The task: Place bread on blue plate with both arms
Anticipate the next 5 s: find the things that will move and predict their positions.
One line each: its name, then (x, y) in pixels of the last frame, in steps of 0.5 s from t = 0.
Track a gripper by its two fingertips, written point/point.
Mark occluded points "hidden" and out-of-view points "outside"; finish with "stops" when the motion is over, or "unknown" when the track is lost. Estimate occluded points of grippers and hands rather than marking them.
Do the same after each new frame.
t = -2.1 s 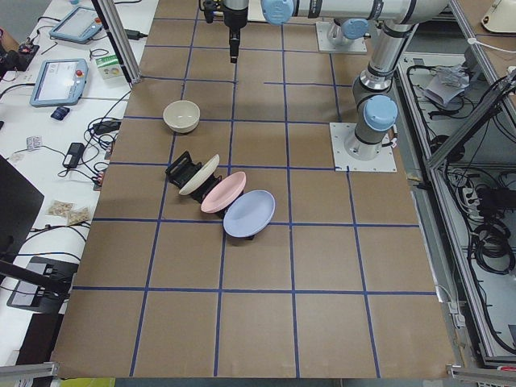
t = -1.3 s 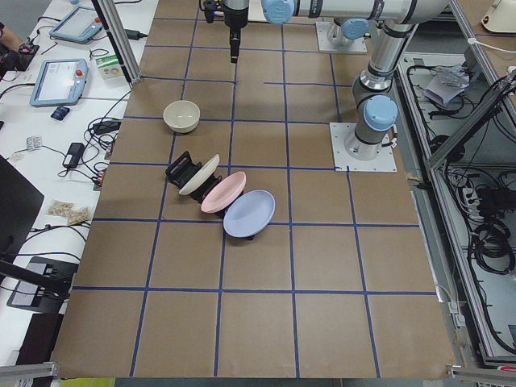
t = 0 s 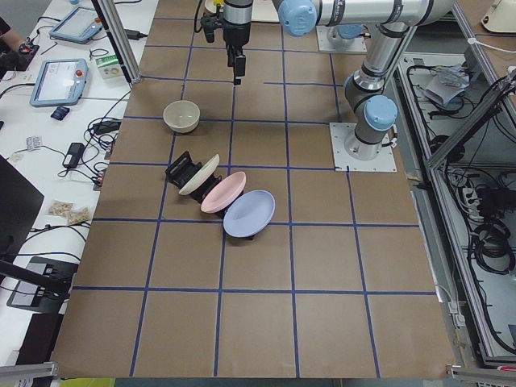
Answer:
blue plate: (249, 214) (249, 214) (249, 214) (249, 214) (249, 213) (248, 213) (248, 213) (249, 191) (251, 165) (249, 139) (237, 114)
robot's left gripper: (237, 88)/(231, 71) (254, 142)/(239, 124) (274, 196)/(255, 180) (285, 225)/(266, 210) (281, 236)/(263, 221) (273, 231)/(267, 226) (265, 225)/(265, 225) (271, 224)/(271, 224) (289, 205)/(289, 205) (270, 140)/(270, 140) (241, 101)/(241, 101)

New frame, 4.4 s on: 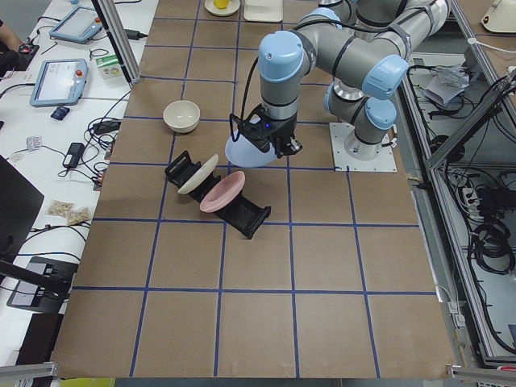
blue plate: (252, 147) (240, 121) (228, 96) (220, 76) (228, 79) (232, 80) stops
yellow ridged bread: hidden hidden hidden hidden (245, 10) (243, 19) (238, 39) (235, 56) (233, 71) (232, 77) (232, 77)
robot's left gripper: (280, 158)/(280, 158) (248, 108)/(248, 108) (233, 94)/(233, 94) (238, 87)/(238, 87) (242, 90)/(242, 90) (241, 89)/(239, 85) (233, 84)/(223, 68) (237, 66)/(232, 51) (241, 58)/(241, 43) stops
robot's right gripper: outside outside outside outside (246, 2)/(246, 1) (236, 27)/(236, 26) (231, 51)/(232, 50) (233, 70)/(233, 69) (230, 78)/(230, 77) (227, 80)/(229, 70) (225, 62)/(227, 52)

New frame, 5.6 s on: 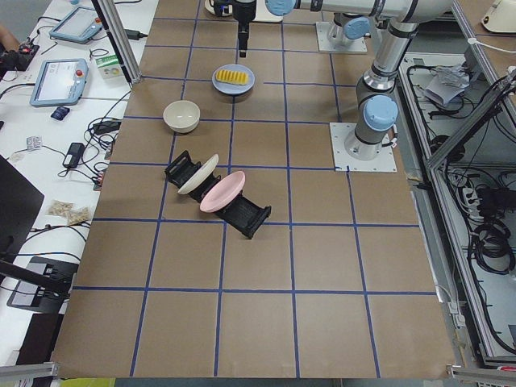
robot's right gripper: (234, 1)/outside outside stops

